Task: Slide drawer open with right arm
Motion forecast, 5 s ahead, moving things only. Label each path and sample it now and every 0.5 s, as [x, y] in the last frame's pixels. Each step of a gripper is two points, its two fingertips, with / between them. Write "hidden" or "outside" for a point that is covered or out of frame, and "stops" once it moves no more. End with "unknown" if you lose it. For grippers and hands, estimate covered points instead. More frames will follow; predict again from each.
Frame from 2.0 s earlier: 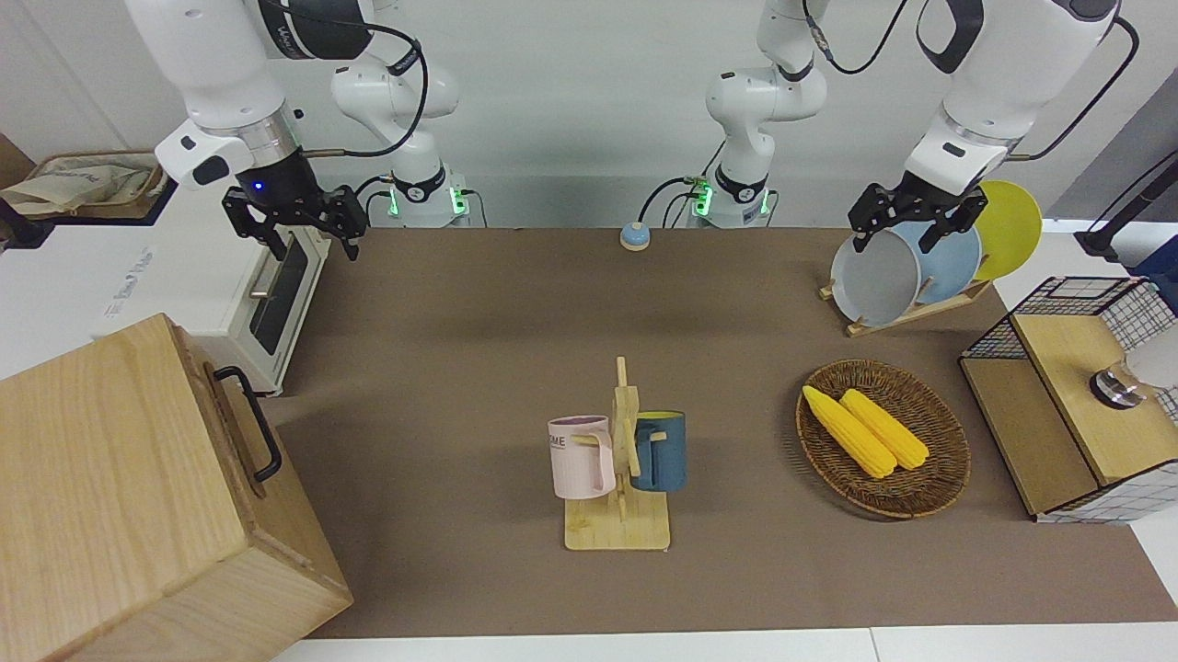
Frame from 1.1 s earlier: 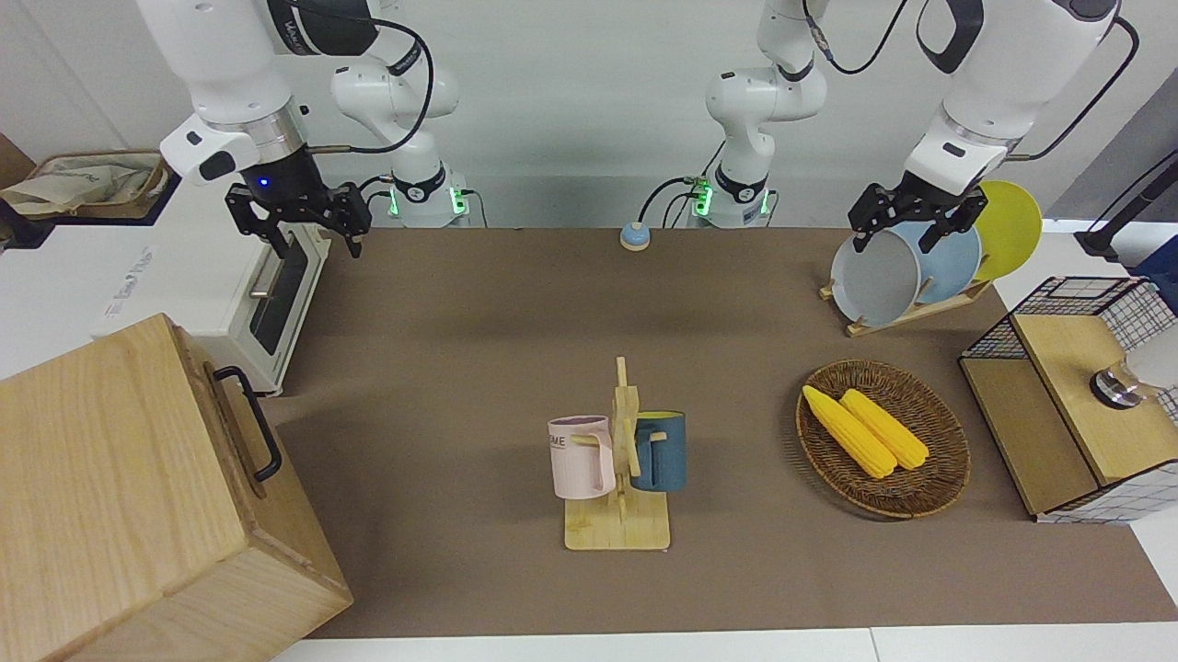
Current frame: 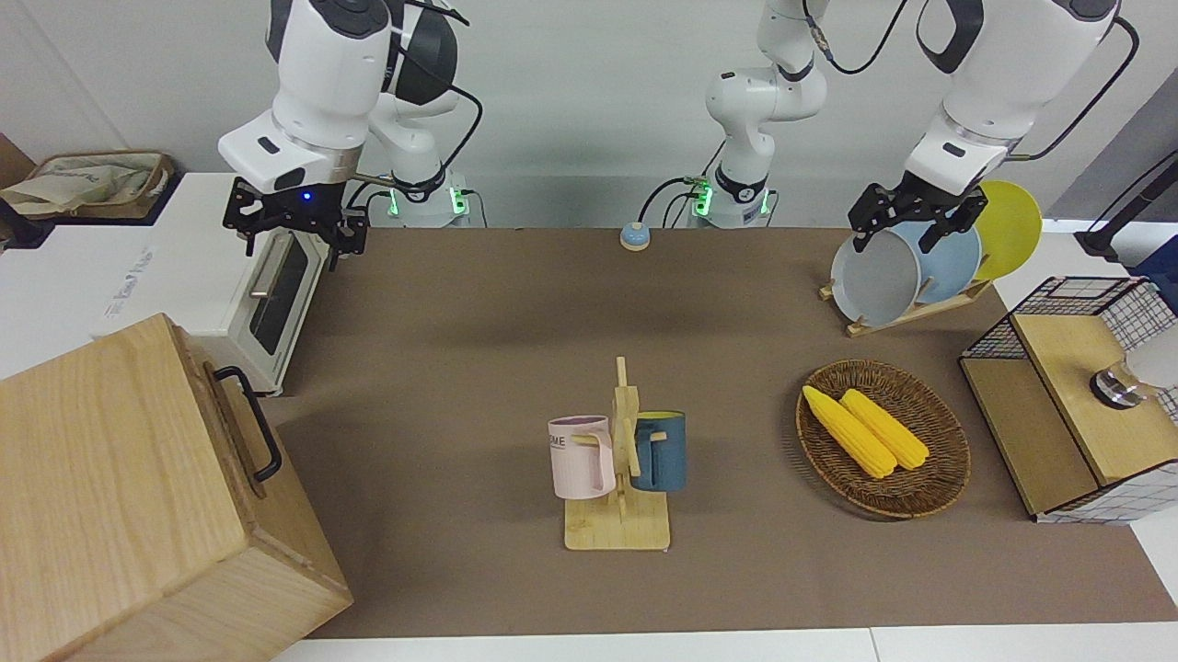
wooden drawer with black handle: [151, 493] [151, 493] [151, 493] [151, 493] [151, 493] [151, 493] [151, 493] [151, 493] [151, 493] [158, 489] [199, 467]
left gripper: [248, 256]/[331, 270] [281, 260]/[355, 285] [306, 276]/[357, 313] [279, 325]/[327, 358] [252, 373]/[296, 403] [236, 390]/[274, 419] [237, 393]/[274, 423] [234, 409]/[250, 426] [234, 417]/[244, 428] [241, 414]/[250, 425] [289, 390]/[297, 402]

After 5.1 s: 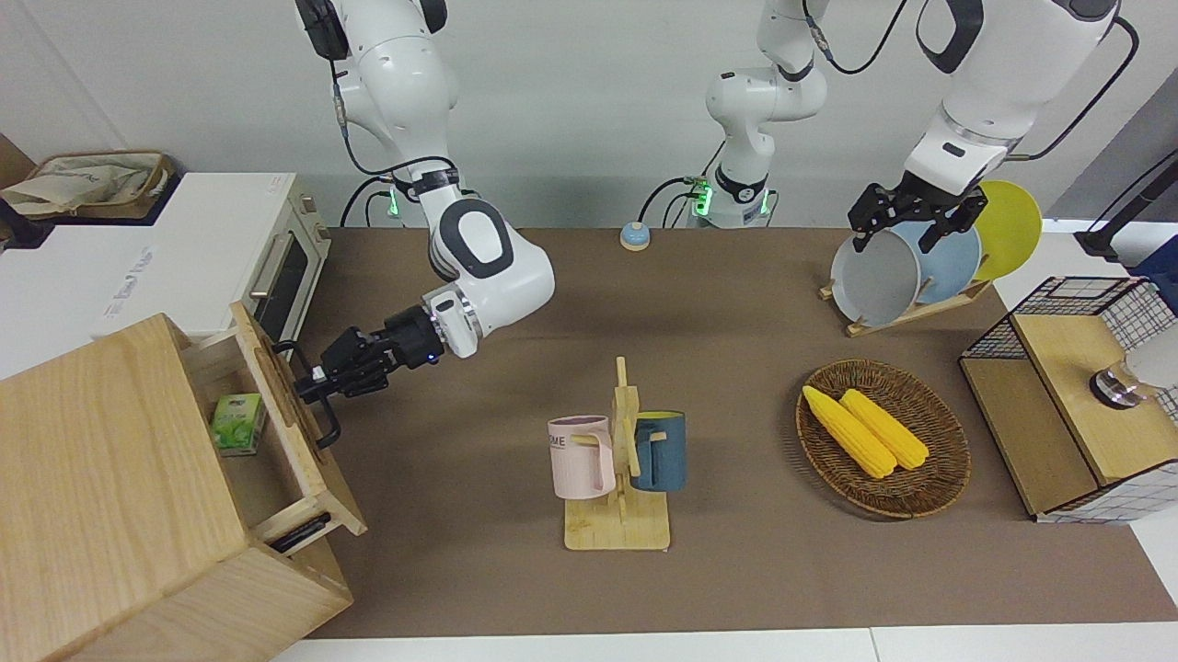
wooden drawer with black handle: [204, 463] [249, 440] [289, 419] [314, 407] [331, 399] stops
small green packet: [236, 423] [285, 398] [328, 377] [355, 363] [373, 355] stops
left gripper: [296, 386]/[304, 399] [343, 361]/[351, 374] [385, 340]/[394, 353] [413, 326]/[422, 339] [432, 318]/[440, 331] [436, 317]/[444, 333] [446, 293]/[460, 330] [449, 284]/[467, 332] [448, 272]/[479, 315] [446, 257]/[492, 293] [444, 243]/[506, 271]

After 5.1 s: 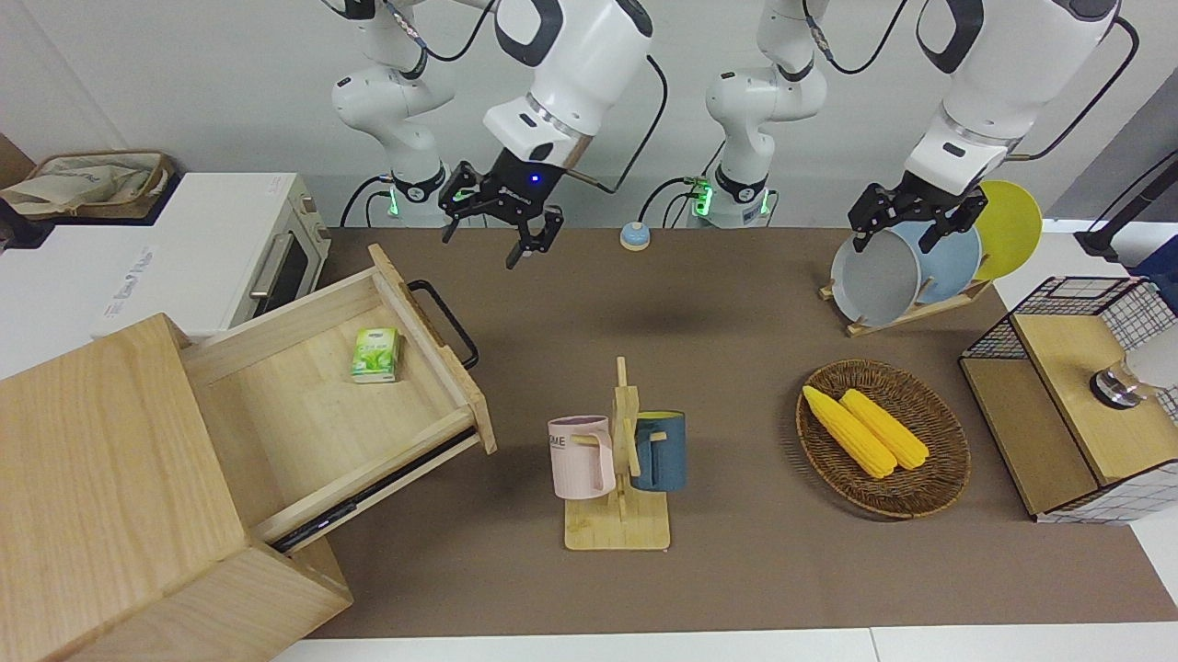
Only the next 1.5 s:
left gripper: [444, 241]/[508, 269] [392, 216]/[468, 230] [338, 222]/[415, 227] [282, 234]/[359, 232]

